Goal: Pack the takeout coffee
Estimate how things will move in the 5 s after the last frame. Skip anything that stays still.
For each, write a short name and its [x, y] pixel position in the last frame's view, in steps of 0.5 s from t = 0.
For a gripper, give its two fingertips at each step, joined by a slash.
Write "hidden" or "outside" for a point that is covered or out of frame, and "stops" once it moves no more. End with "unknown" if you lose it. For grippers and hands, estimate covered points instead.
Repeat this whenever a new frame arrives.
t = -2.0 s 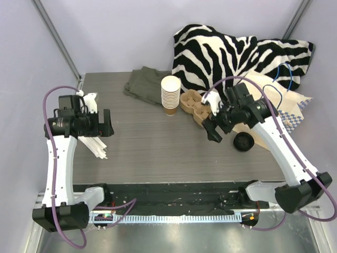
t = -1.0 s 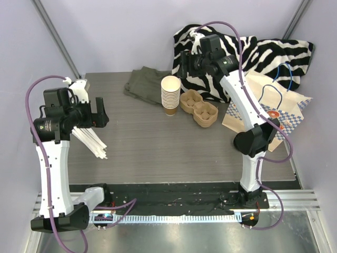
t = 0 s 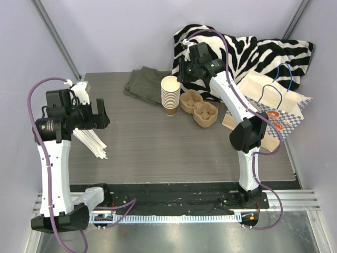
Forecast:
brown paper cup: [171, 86] [171, 86] [170, 85] [170, 81] [172, 71] [171, 104] [172, 162] [168, 159] stops
robot's left gripper: [88, 121]/[109, 120] [89, 122]/[109, 121] [89, 121]/[110, 121] [90, 122]/[110, 120] [90, 121]/[110, 119] [96, 123]/[115, 120] [99, 123]/[118, 124] [105, 126]/[122, 126] [107, 127]/[123, 127] [107, 127]/[124, 127] [106, 124]/[123, 126]
robot's right gripper: [177, 81]/[182, 80] [178, 81]/[179, 81] [178, 81]/[178, 81] [178, 76]/[178, 76] [183, 66]/[183, 66] [187, 74]/[187, 74] [174, 151]/[174, 150] [169, 148]/[169, 148] [168, 150]/[168, 149] [167, 150]/[169, 142] [191, 135]/[197, 119]

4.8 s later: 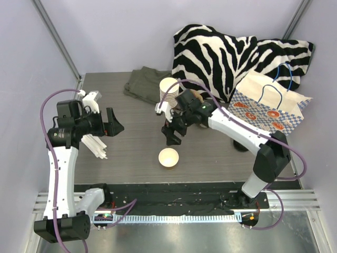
robot's right gripper: [168, 144]/[171, 130] [219, 144]/[227, 131] [234, 140]/[243, 135] [233, 136]/[242, 135] [236, 137]/[244, 138] [235, 139]/[242, 140] [236, 140]/[241, 141] [238, 140]/[239, 140] [239, 136]/[239, 136] [234, 141]/[240, 141] [237, 142]/[238, 142]

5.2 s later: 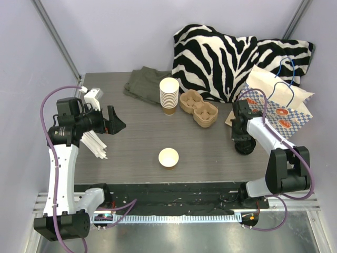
black cup lid: [245, 144] [243, 141] [240, 138] [238, 135] [241, 144] [239, 145] [238, 140] [238, 140] [238, 140] [236, 139] [234, 137]
black cup lid: [245, 145] [243, 141] [240, 139] [238, 136] [241, 145] [239, 146] [239, 141] [239, 141] [237, 143] [227, 152] [224, 154]
robot's left gripper: [110, 122]/[125, 124] [115, 123]/[129, 124] [132, 126]/[144, 129] [164, 128]/[174, 132] [214, 131]/[222, 129] [227, 134]/[234, 129] [231, 136]/[237, 131] [233, 136]/[237, 132] [233, 137]/[237, 134] [234, 140]/[238, 137] [233, 139]/[236, 137]
robot's right gripper: [238, 142]/[238, 142] [235, 138]/[235, 138] [233, 139]/[233, 139] [232, 139]/[232, 139] [235, 148]/[235, 147] [235, 152]/[236, 152] [236, 147]/[236, 147] [236, 147]/[236, 147] [236, 147]/[236, 147] [236, 147]/[236, 147] [234, 146]/[234, 146]

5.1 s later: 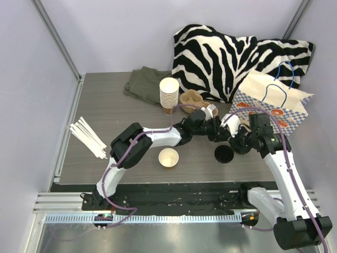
black cup lid: [234, 137] [212, 132] [183, 127] [163, 121] [161, 122] [160, 122] [160, 123] [159, 126] [160, 131] [161, 137] [161, 141]
black cup lid: [224, 154] [224, 154] [224, 154] [224, 154] [226, 151] [233, 145] [242, 143] [242, 144] hidden hidden [242, 144]
robot's left gripper: [232, 138]/[234, 136] [206, 132]/[208, 131] [175, 126]/[177, 125] [156, 120]/[157, 119] [155, 121]/[156, 120] [154, 122]/[156, 121] [154, 123]/[155, 122] [153, 124]/[155, 123] [155, 130]/[156, 129] [157, 137]/[157, 135] [157, 141]/[158, 140]
robot's right gripper: [232, 145]/[233, 144] [231, 153]/[238, 138] [226, 152]/[232, 142] [226, 151]/[230, 144] [227, 147]/[228, 146] [237, 136]/[237, 136] [240, 133]/[240, 133] [241, 140]/[239, 130] [213, 128]/[215, 107] [180, 156]/[175, 140] [173, 153]/[170, 145]

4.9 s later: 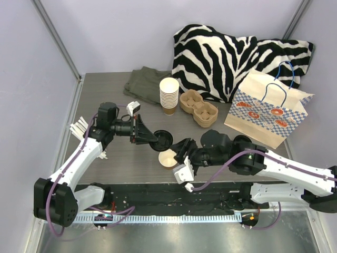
black cup lid: [161, 141] [162, 142] [163, 142] [168, 141] [161, 150] [162, 155] [162, 154] [164, 151] [167, 146] [168, 143] [168, 142]
robot's left gripper: [157, 141]/[157, 139] [157, 143]/[158, 141] [155, 147]/[159, 139] [135, 126]/[141, 130] [139, 137]/[144, 149] [153, 148]/[155, 155] [159, 151]/[160, 155] [161, 150]/[162, 151] [165, 144]/[166, 144] [166, 142]/[167, 141] [166, 141]/[167, 140]
robot's right gripper: [174, 156]/[170, 146] [171, 149]/[169, 145] [169, 146]/[169, 146] [176, 144]/[176, 144] [168, 149]/[168, 149] [170, 154]/[170, 154] [170, 153]/[170, 153] [171, 138]/[174, 135] [181, 135]/[185, 130] [176, 139]/[179, 136] [175, 139]/[177, 138]

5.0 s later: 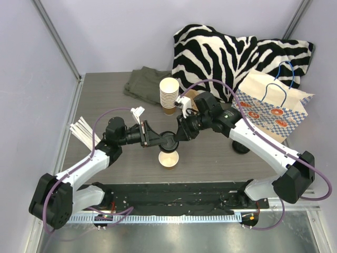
brown paper cup: [168, 158] [168, 158] [168, 158] [168, 158] [168, 157] [168, 156] [168, 156] [168, 156] [168, 156] [168, 150] [168, 143]
black cup lid: [168, 142] [169, 143] [170, 147] [171, 155] [171, 158] [170, 156] [169, 152] [170, 154] [169, 154] [168, 148] [168, 140]
robot's left gripper: [166, 141]/[167, 141] [163, 144]/[167, 141] [133, 136]/[138, 128] [130, 138]/[135, 128] stops
robot's right gripper: [176, 139]/[177, 138] [176, 137]/[177, 137] [177, 147]/[177, 147] [177, 154]/[177, 153] [175, 150]/[175, 149] [174, 151]/[174, 151] [174, 145]/[174, 145] [174, 147]/[174, 147] [173, 148]/[173, 148] [174, 146]/[174, 145] [174, 132]/[174, 132]

